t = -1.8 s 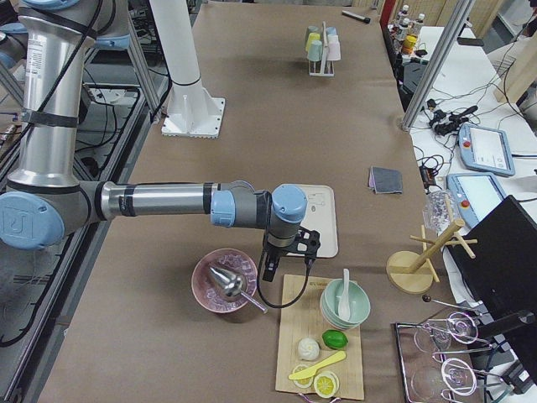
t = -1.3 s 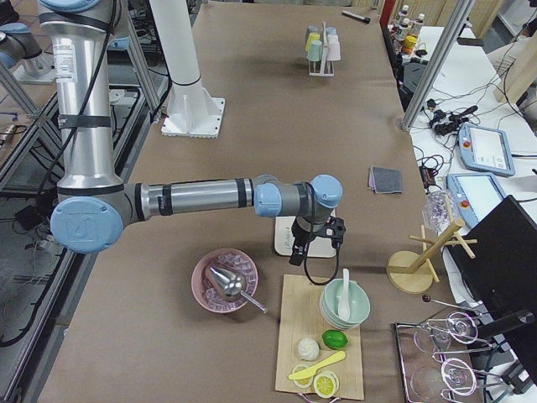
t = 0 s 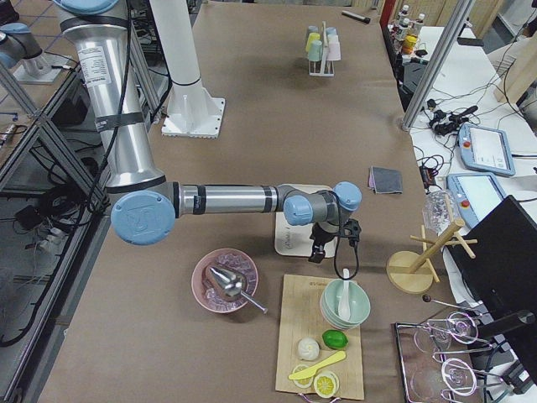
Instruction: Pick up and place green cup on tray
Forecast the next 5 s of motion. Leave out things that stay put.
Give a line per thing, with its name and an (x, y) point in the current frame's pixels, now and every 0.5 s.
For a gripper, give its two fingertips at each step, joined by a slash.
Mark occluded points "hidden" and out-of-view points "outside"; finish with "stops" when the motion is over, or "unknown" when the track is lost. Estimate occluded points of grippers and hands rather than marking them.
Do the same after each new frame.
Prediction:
cream rectangular tray: (306, 220) (306, 220) (306, 220) (306, 220) (306, 220) (305, 222) (308, 220) (312, 216) (312, 200) (310, 178) (308, 156)
robot's left gripper: outside outside/(308, 7) (310, 21)/(294, 30) (304, 36)/(288, 42) (304, 41)/(292, 41) (306, 46)/(298, 41) (306, 54)/(298, 46) (306, 55)/(298, 47) (307, 55)/(300, 47) (313, 55)/(306, 47) (317, 54)/(310, 46)
robot's right gripper: (311, 241)/(310, 261) (308, 247)/(307, 263) (307, 251)/(306, 264) (305, 255)/(305, 263) (304, 255)/(304, 262) (304, 256)/(303, 261) (304, 256)/(304, 257) (307, 252)/(307, 254) (312, 239)/(311, 240) (314, 216)/(313, 217) (306, 182)/(306, 183)

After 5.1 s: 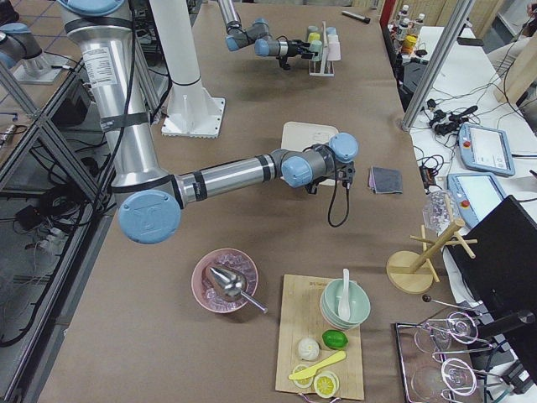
green cup: (315, 51) (316, 50) (317, 41) (317, 31) (317, 22) (320, 24) (320, 34) (314, 54) (308, 75) (300, 85) (294, 90)
cream rectangular tray: (308, 153) (299, 125) (296, 118) (293, 113) (290, 108) (287, 109) stops
robot's left gripper: (318, 54)/(310, 46) (319, 54)/(312, 46) (320, 52)/(316, 46) (321, 38)/(316, 32) (319, 18)/(316, 14) (324, 14)/(321, 15) (326, 29)/(321, 38) (323, 50)/(313, 61) (316, 78)/(305, 88) (305, 90)/(293, 98) (299, 97)/(287, 103)
robot's right gripper: (304, 177)/(304, 178) (297, 150)/(297, 151) (290, 137)/(290, 138) (288, 132)/(288, 133) (285, 129)/(285, 130) (282, 126)/(282, 128) (289, 122)/(288, 136) (304, 139)/(307, 158) (316, 167)/(323, 187) (332, 187)/(335, 209) (317, 207)/(317, 230)

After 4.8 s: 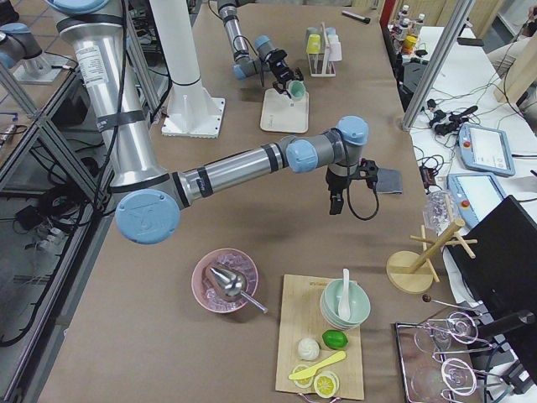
green cup: (295, 89) (293, 92) (291, 96) (291, 100) (290, 103) (290, 102) (289, 102) (288, 102) (286, 105) (285, 108) (284, 109)
robot's left gripper: (301, 94)/(289, 101) (297, 99)/(286, 104) (295, 103)/(283, 107) (294, 106)/(283, 110) (294, 108)/(283, 112) (293, 108)/(282, 112) (293, 107)/(281, 110) (293, 106)/(281, 110) stops
robot's right gripper: (326, 197)/(327, 219) (304, 221)/(302, 245) (297, 236)/(291, 261) (292, 246)/(287, 273) stops

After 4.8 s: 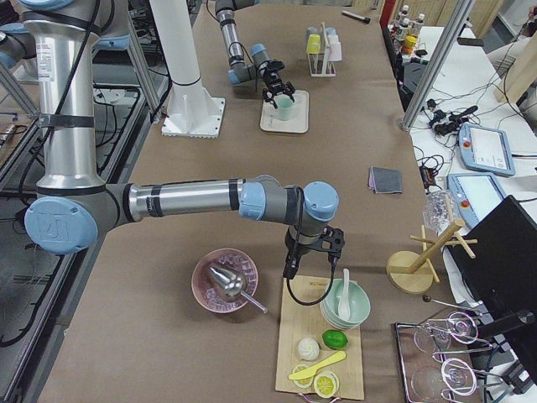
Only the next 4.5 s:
robot's left gripper: (293, 104)/(277, 110) (297, 98)/(281, 104) (312, 81)/(296, 89) (338, 55)/(325, 68) (361, 15)/(353, 31) outside/(349, 2) outside outside/(303, 0) outside outside

